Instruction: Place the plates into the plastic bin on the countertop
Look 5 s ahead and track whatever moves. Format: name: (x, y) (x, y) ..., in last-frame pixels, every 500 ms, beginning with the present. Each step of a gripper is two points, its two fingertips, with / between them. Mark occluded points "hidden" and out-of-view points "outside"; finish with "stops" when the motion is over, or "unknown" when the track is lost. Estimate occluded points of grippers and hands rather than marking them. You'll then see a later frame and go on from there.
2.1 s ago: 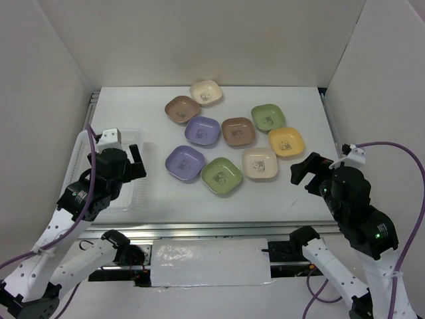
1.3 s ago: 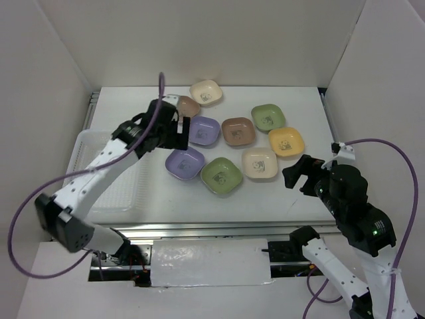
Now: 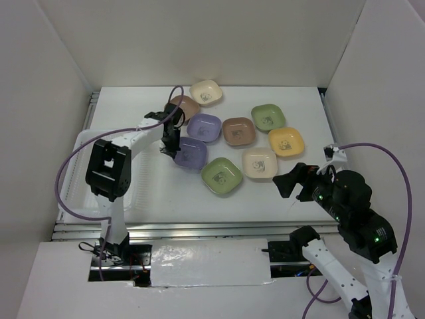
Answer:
purple square plate: (190, 153) (153, 150) (107, 150) (112, 159) (114, 163) (114, 163) (114, 163) (114, 163) (114, 163) (114, 163) hidden
green square plate: (221, 175) (221, 175) (221, 175) (221, 175) (221, 175) (221, 174) (219, 172) (168, 158) (105, 140) (113, 151) (114, 161)
robot's left gripper: (173, 156)/(173, 156) (134, 122)/(134, 122) (102, 177)/(102, 177) (110, 178)/(111, 167) (125, 140)/(137, 121) (192, 161)/(212, 164) (202, 172)/(205, 172) (153, 144)/(153, 144) (106, 166)/(106, 166) (113, 169)/(113, 166) (122, 147)/(130, 125)
robot's right gripper: (273, 175)/(296, 176) (274, 172)/(296, 173) (271, 169)/(292, 169) (268, 170)/(289, 170) (270, 169)/(292, 169) (271, 169)/(292, 169) (270, 170)/(291, 170) (269, 169)/(290, 169) (264, 169)/(283, 168) (261, 171)/(280, 170) (264, 165)/(284, 166)

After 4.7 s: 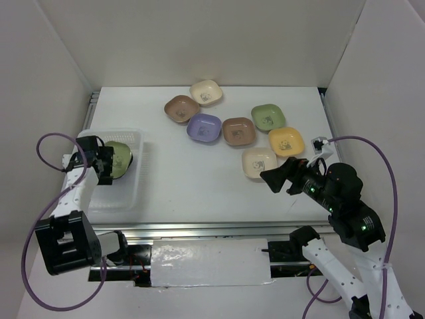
cream square plate: (260, 163) (260, 163) (260, 163) (255, 167) (208, 157) (126, 132) (110, 152) (114, 163) stops
purple square plate: (204, 128) (204, 128) (204, 128) (204, 128) (204, 128) (204, 128) (204, 128) (204, 128) (204, 128) (206, 131) (198, 137)
robot's left gripper: (111, 176)/(112, 154) (161, 132)/(177, 115) (229, 159)/(249, 156) (235, 166)/(240, 165) (213, 166)/(213, 166) (99, 156)/(99, 156) (106, 169)/(106, 169) (115, 148)/(128, 128) (175, 126)/(194, 117) (183, 145)/(194, 140) (181, 150)/(182, 150)
robot's right gripper: (261, 170)/(280, 169) (272, 158)/(293, 163) (290, 155)/(312, 164) (290, 156)/(311, 165) (288, 155)/(310, 163) (271, 152)/(292, 159) (270, 152)/(291, 158) (268, 151)/(289, 157) (266, 150)/(287, 156) (265, 153)/(286, 158) (266, 153)/(287, 159)

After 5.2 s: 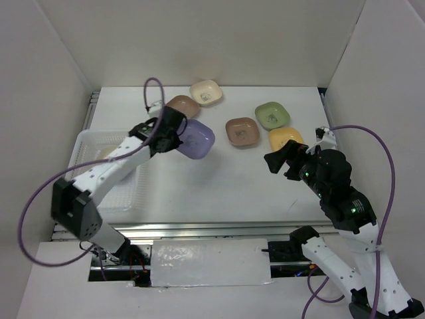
purple square plate: (194, 139) (114, 140) (111, 155) (111, 156) (112, 160) stops
brown square plate: (242, 132) (242, 132) (242, 132) (242, 132) (242, 132) (242, 132) (242, 132) (240, 133) (210, 140) (133, 154) (114, 161)
robot's left gripper: (172, 143)/(172, 143) (95, 153)/(96, 152) (95, 168)/(96, 167) (94, 168)/(94, 168) (82, 174)/(99, 157) (134, 127)/(156, 118) (214, 141)/(234, 137) (223, 136)/(234, 132) (203, 140)/(203, 140) (96, 159)/(96, 159) (93, 181)/(101, 159)
robot's right gripper: (265, 153)/(286, 159) (262, 153)/(282, 157) (257, 154)/(277, 157) (256, 154)/(277, 155) (255, 156)/(275, 156) (263, 148)/(284, 153) (273, 148)/(293, 156) (272, 152)/(292, 159) (272, 152)/(291, 159) (266, 154)/(285, 160) (264, 153)/(284, 160)

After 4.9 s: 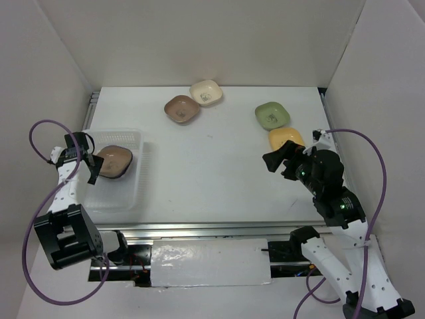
yellow square plate: (286, 142) (286, 142) (286, 142) (279, 144) (233, 153) (198, 155) (180, 147) (148, 152) (113, 160) stops
robot's left gripper: (94, 180)/(99, 166) (112, 150)/(128, 132) (133, 157)/(155, 146) (127, 160)/(149, 149) (157, 150)/(178, 146) (174, 158)/(183, 158) (177, 153)/(177, 153) (93, 161)/(93, 161) (91, 179)/(101, 157) (88, 156)/(106, 138) (101, 159)/(122, 146)
robot's right gripper: (264, 154)/(284, 160) (273, 142)/(291, 155) (287, 143)/(298, 160) (289, 153)/(291, 155) (250, 161)/(250, 161) (219, 156)/(219, 156) (207, 151)/(225, 154) (232, 144)/(252, 151) (241, 140)/(261, 148) (265, 125)/(277, 141) (273, 117)/(281, 133)

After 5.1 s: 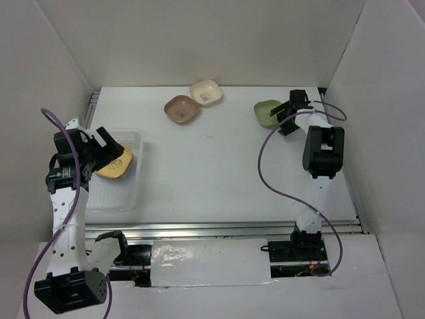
green square plate: (271, 113) (259, 119) (198, 141) (168, 141) (106, 141) (112, 159) stops
robot's left gripper: (102, 160)/(122, 147) (122, 149)/(143, 140) (158, 143)/(180, 143) (170, 146)/(170, 146) (93, 159)/(93, 159) (94, 175)/(105, 153) (141, 127)/(158, 113) (166, 111)/(183, 99) (168, 116)/(184, 105) (169, 124)/(177, 117) (165, 115)/(166, 115)
robot's right gripper: (273, 117)/(280, 131) (271, 128)/(271, 128) (215, 141)/(215, 141) (200, 144)/(209, 145) (220, 148)/(240, 151) (223, 151)/(243, 155) (225, 152)/(244, 157) (229, 159)/(247, 164) (229, 165)/(246, 170) (228, 168)/(244, 172) (227, 168)/(243, 172)

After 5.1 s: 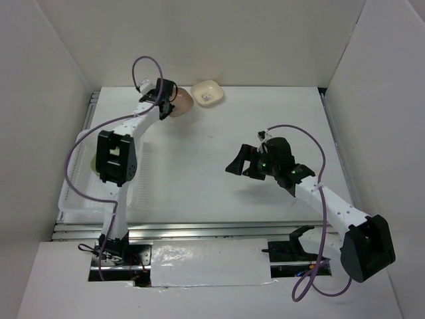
brown square plate: (177, 102) (92, 122) (97, 144) (110, 161) stops
robot's left gripper: (164, 112)/(164, 112) (83, 134)/(83, 134) (88, 163)/(88, 163) (86, 157)/(99, 136) (132, 142)/(151, 128) (168, 110)/(186, 101) (191, 118)/(206, 108) (191, 113)/(205, 101) (190, 109)/(202, 99) (196, 105)/(196, 105) (174, 89)/(174, 89)
robot's right gripper: (227, 168)/(243, 172) (225, 169)/(241, 173) (224, 164)/(240, 169) (227, 158)/(243, 163) (234, 131)/(248, 144) (232, 136)/(244, 151) (249, 148)/(261, 162) (250, 155)/(262, 167) (250, 154)/(261, 164) (253, 156)/(264, 165) (256, 155)/(268, 164)

